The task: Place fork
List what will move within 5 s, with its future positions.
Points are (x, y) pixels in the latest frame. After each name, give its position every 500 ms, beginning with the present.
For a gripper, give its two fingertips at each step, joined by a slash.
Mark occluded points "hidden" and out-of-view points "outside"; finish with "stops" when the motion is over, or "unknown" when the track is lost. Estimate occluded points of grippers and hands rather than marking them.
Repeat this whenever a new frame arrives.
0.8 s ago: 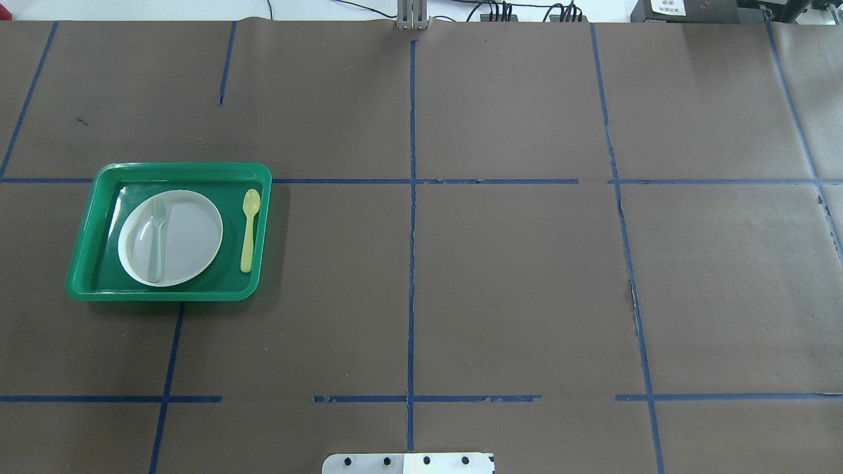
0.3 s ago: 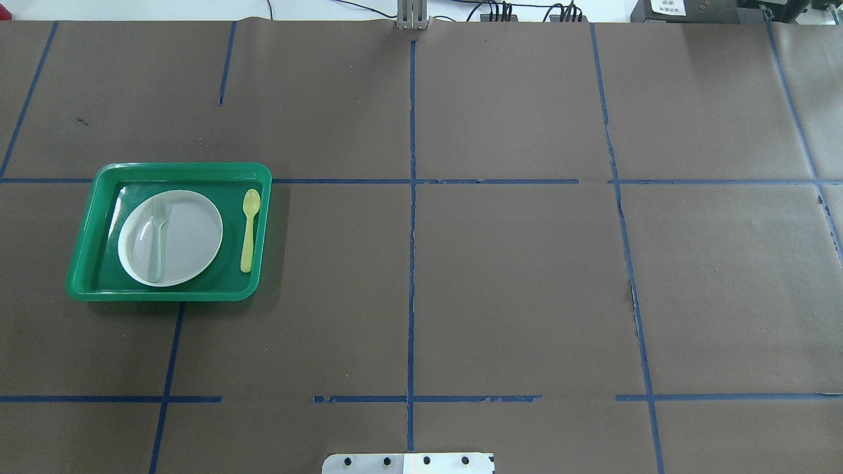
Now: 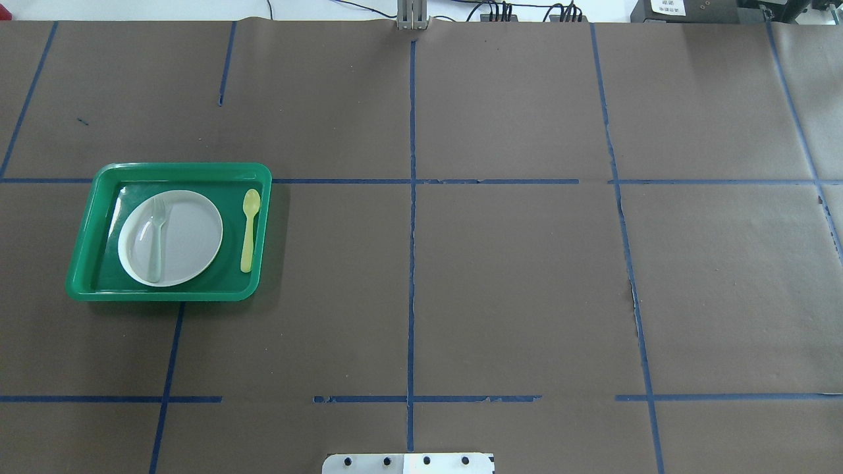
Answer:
pale green plastic fork: (157, 238) (157, 238) (157, 238) (157, 238) (157, 238) (157, 238) (157, 238) (156, 230) (142, 218) (94, 211) (88, 222)
robot's left gripper: outside outside (50, 198)/(102, 199) (111, 221)/(160, 218) (132, 236)/(170, 234) (139, 245)/(171, 244) (141, 249)/(170, 247) (156, 251)/(165, 251) (140, 222)/(150, 221) (87, 221)/(97, 221) (81, 231)/(90, 231)

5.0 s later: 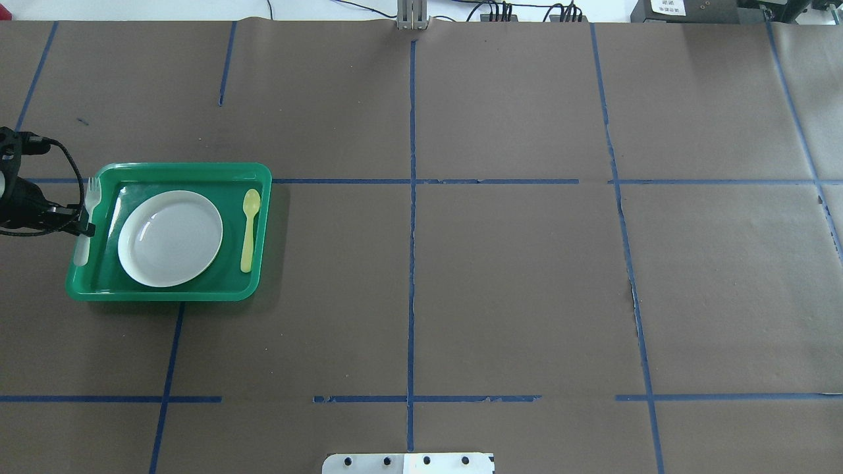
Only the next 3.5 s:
pale green plastic fork: (87, 221) (100, 226) (109, 229) stops
robot's left gripper: (81, 231)/(90, 231) (73, 230)/(101, 230) (51, 228)/(97, 230) outside outside outside stops

